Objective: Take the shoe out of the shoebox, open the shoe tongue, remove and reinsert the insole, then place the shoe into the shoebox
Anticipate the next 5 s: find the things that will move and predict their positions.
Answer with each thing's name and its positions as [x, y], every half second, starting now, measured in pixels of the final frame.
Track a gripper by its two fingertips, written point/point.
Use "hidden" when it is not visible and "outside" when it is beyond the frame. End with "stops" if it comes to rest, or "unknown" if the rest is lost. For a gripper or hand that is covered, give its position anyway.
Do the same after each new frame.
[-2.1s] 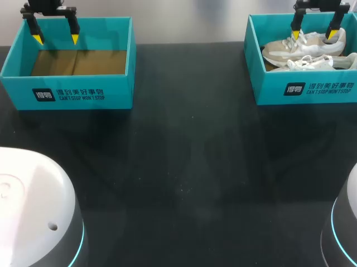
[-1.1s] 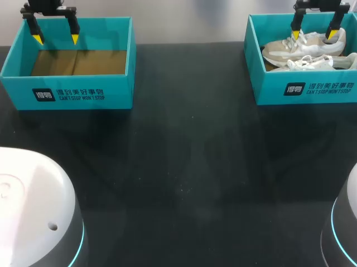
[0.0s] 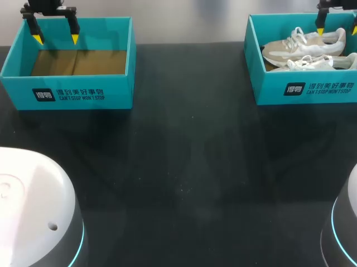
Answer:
robot's right gripper: [320, 40]/[348, 37] [323, 41]/[351, 39] [334, 46]/outside [340, 56]/outside [342, 63]/outside [344, 66]/outside [344, 70]/outside [341, 74]/outside [339, 77]/outside [337, 80]/outside [348, 81]/[353, 81]

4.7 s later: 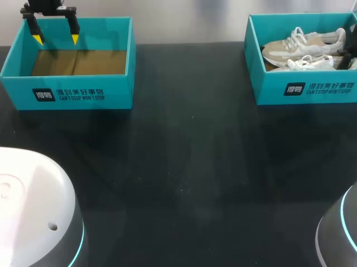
white and beige sneaker: [313, 71] [313, 68] [314, 62] [319, 53] [324, 45] [325, 39] [322, 35] [316, 36] [304, 51] [281, 82] [267, 100]
robot's right gripper: [341, 81]/[356, 82] [347, 79]/[352, 79] [350, 72]/[355, 72] outside outside outside outside outside outside [338, 84]/[345, 85] [319, 107]/[326, 107]

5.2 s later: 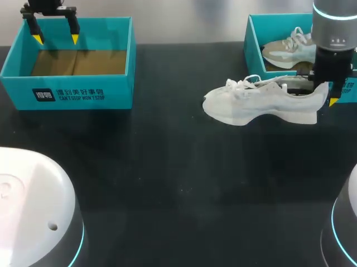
white and beige sneaker: [266, 102] [239, 125] [216, 146] [204, 163] [185, 190] [178, 189] [171, 184] stops
robot's right gripper: [319, 107]/[326, 107] [283, 138]/[289, 139] [272, 152]/[279, 153] [260, 167]/[267, 168] [243, 190]/[250, 191] [234, 189]/[240, 190] [225, 185]/[231, 186] [221, 187]/[227, 187] [220, 189]/[229, 189] [204, 185]/[235, 186] [208, 169]/[241, 174]

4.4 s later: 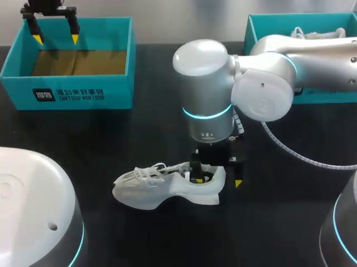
robot's right gripper: [206, 187]/[234, 188] [207, 172]/[240, 177] [212, 163]/[247, 167] [221, 158]/[254, 159] [236, 162]/[263, 155] [249, 159]/[263, 149] [261, 162]/[264, 149] [260, 164]/[267, 150] [276, 180]/[274, 157] [277, 185]/[274, 160] [272, 200]/[267, 172]

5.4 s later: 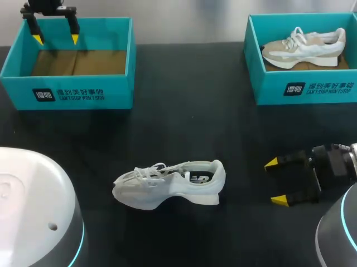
robot's right gripper: [271, 200]/[265, 172] [261, 202]/[260, 174] [251, 203]/[251, 176] [244, 201]/[245, 174] [234, 198]/[235, 172] [226, 199]/[229, 173] [219, 199]/[223, 173] [214, 200]/[218, 174] [210, 199]/[214, 173] [205, 199]/[209, 173] [201, 199]/[204, 174]

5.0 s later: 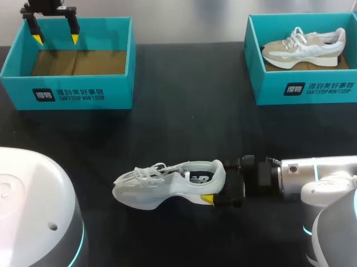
robot's left gripper: [46, 46]/[75, 46] [46, 46]/[75, 46] [46, 46]/[75, 46] [47, 47]/[76, 46] [70, 64]/[101, 60] [73, 69]/[105, 65] [99, 86]/[132, 83] [114, 96]/[148, 96] [114, 96]/[148, 96] [133, 122]/[167, 125] [144, 138]/[178, 140]

